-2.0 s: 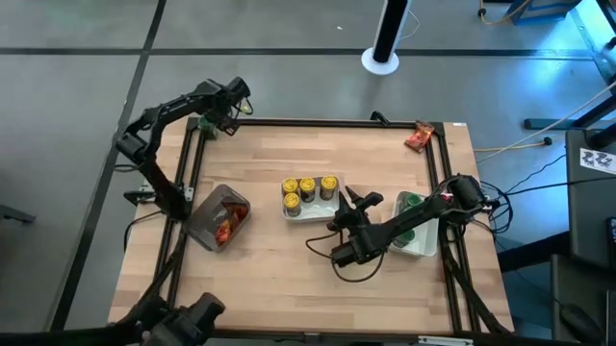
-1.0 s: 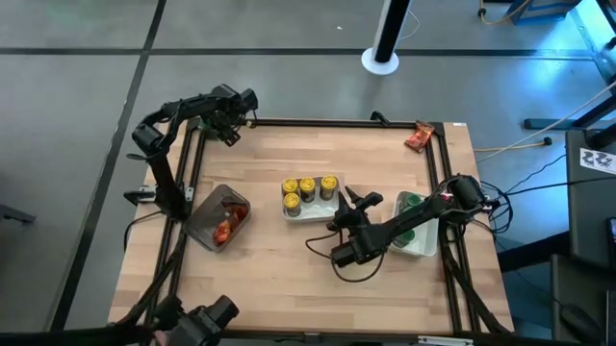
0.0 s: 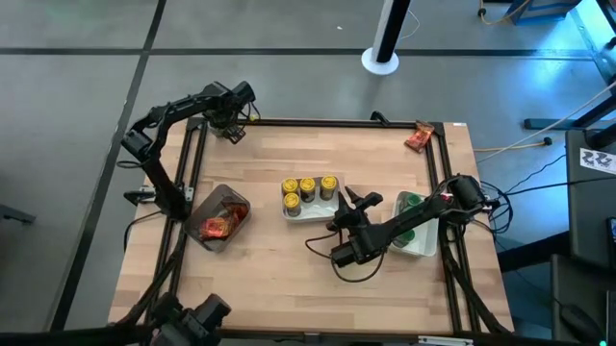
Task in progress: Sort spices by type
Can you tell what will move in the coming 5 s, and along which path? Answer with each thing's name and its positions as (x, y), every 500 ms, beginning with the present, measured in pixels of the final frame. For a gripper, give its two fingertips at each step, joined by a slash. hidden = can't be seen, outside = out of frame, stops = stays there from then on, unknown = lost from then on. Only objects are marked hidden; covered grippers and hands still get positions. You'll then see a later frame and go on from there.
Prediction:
robot's left gripper: (213, 121)/(222, 131) (211, 117)/(222, 126) (213, 123)/(222, 132) (216, 130)/(224, 140) (211, 120)/(221, 129) (209, 111)/(220, 120) (210, 109)/(220, 118) (210, 111)/(219, 121) stops

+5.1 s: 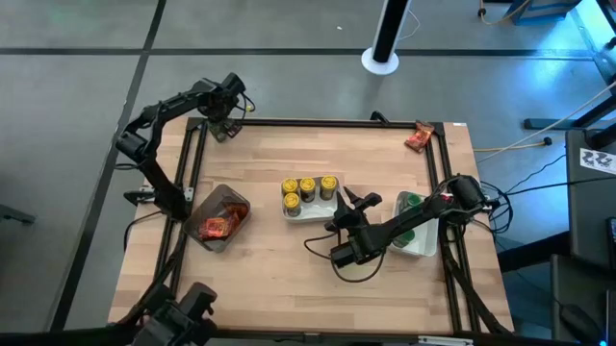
green-capped spice jar: (219, 131) (220, 132) (220, 132) (228, 136) hidden (268, 251) (285, 263) (298, 270) (303, 271) stops
robot's left gripper: (210, 115)/(221, 126) (211, 121)/(223, 132) (216, 125)/(223, 132) (228, 124)/(234, 132) (242, 161)/(247, 172) (260, 231)/(260, 243) (282, 257)/(281, 270) (296, 263)/(295, 275) (304, 265)/(302, 278) (308, 264)/(307, 277) (310, 263)/(308, 276)
robot's right gripper: (338, 191)/(344, 186) (338, 191)/(344, 186) (338, 191)/(344, 186) (338, 193)/(343, 189) (334, 207)/(338, 201) (336, 245)/(341, 238) (335, 262)/(338, 255) (318, 277)/(319, 269) (314, 273)/(314, 273) stops

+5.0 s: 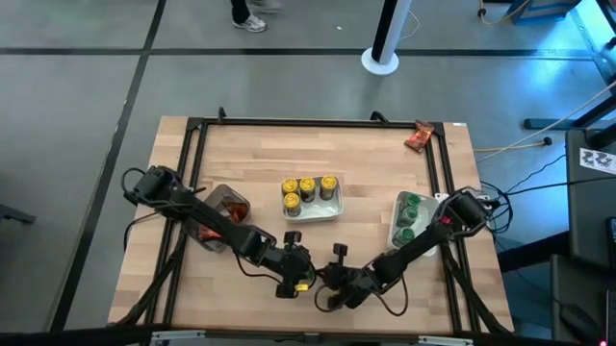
green-capped spice jar: (304, 270) (304, 270) (304, 269) (304, 268) (303, 268) (303, 268) (303, 268) (303, 268) (303, 268) (303, 268) (310, 255)
robot's left gripper: (310, 263)/(308, 276) (310, 262)/(308, 276) (310, 260)/(309, 274) (310, 260)/(308, 274) (310, 261)/(308, 275) (310, 256)/(308, 278) (296, 246)/(293, 272) (275, 246)/(271, 271) stops
robot's right gripper: (313, 270)/(313, 270) (314, 269)/(314, 268) (314, 269)/(314, 269) (314, 269)/(314, 269) (314, 272)/(315, 266) (314, 273)/(315, 266) (316, 274)/(319, 261) (303, 277)/(310, 250) (296, 277)/(300, 253) (297, 273)/(300, 254) (297, 264)/(301, 250)

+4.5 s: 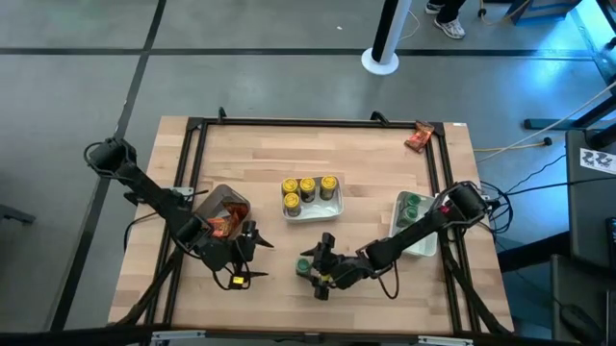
green-capped spice jar: (303, 268) (310, 255) (329, 243) (365, 233) (401, 223) (417, 230) (423, 235) (416, 237) (416, 240) (417, 242) (419, 246)
robot's right gripper: (297, 273)/(300, 254) (297, 264)/(301, 250) (318, 237)/(324, 224) (366, 215)/(375, 204) (396, 220)/(405, 210) (416, 239)/(424, 228) (416, 234)/(425, 224) (409, 237)/(418, 228) (410, 242)/(418, 232) (411, 245)/(420, 235) (413, 250)/(428, 234)

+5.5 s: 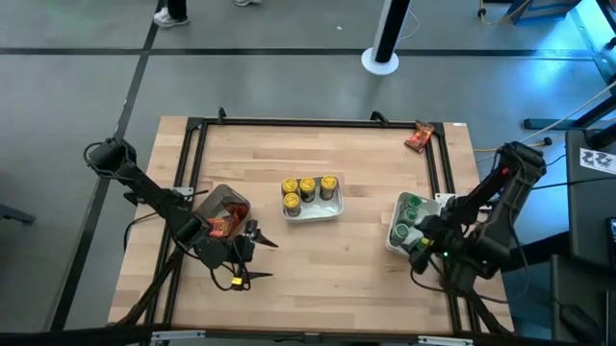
red spice packet: (419, 136) (419, 136) (419, 136) hidden (419, 137) (419, 137) (419, 137) (419, 138) (419, 138) (416, 142) (414, 148)
robot's left gripper: (278, 248)/(273, 274) (279, 244)/(276, 270) (282, 221)/(284, 245) (283, 216)/(285, 240) stops
robot's right gripper: (400, 244)/(414, 227) (379, 212)/(395, 196) (385, 169)/(405, 157) (400, 136)/(421, 128) (404, 127)/(424, 123) (403, 136)/(423, 131) (404, 140)/(423, 134) (400, 145)/(419, 139) (399, 150)/(417, 144) (394, 155)/(411, 149) (377, 163)/(392, 156)

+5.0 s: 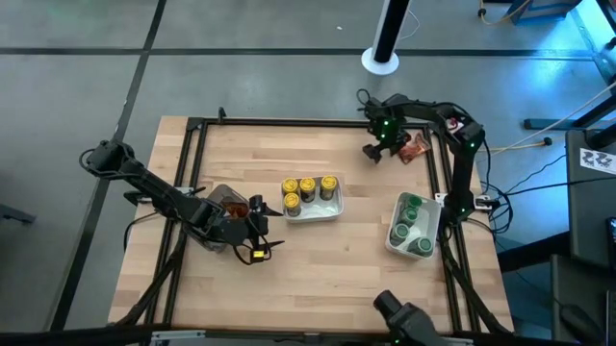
red spice packet: (414, 148) (414, 148) (411, 151) (397, 154) (380, 165) (379, 166) (379, 166) (379, 166) (378, 166) (378, 167) (367, 164)
robot's right gripper: (377, 163)/(392, 156) (388, 154)/(404, 144) (395, 160)/(413, 153) (381, 169)/(393, 156) (374, 182)/(380, 164) (368, 165)/(380, 150) (365, 159)/(380, 149) (368, 162)/(383, 153) (367, 161)/(379, 154) (369, 161)/(370, 160) (355, 156)/(355, 156)

